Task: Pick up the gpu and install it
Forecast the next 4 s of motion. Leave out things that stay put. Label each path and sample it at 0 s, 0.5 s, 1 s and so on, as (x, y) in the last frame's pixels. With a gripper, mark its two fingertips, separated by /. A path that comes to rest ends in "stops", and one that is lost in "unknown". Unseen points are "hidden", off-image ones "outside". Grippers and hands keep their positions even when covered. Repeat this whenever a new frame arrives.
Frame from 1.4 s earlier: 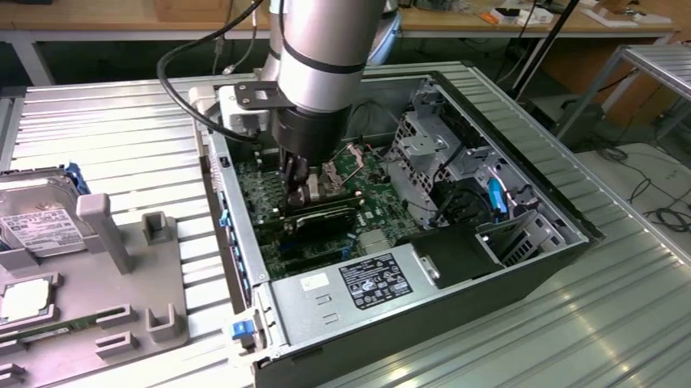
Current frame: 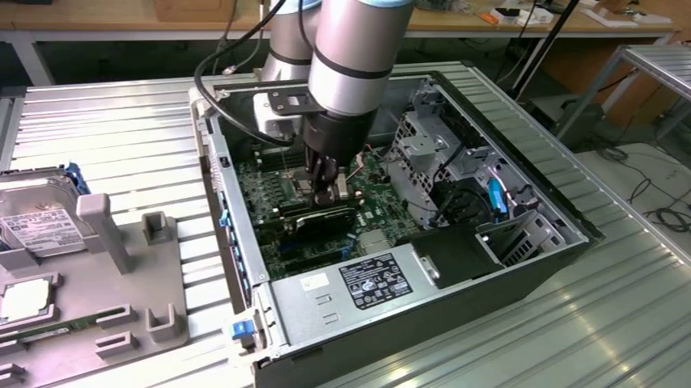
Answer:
gripper: (316, 205)/(316, 205) (318, 205)/(319, 205) (318, 205)/(318, 206) (318, 209)/(318, 209) (317, 212)/(317, 212) (317, 212)/(317, 212) (320, 199)/(320, 200) (321, 192)/(321, 192) (321, 192)/(321, 192)

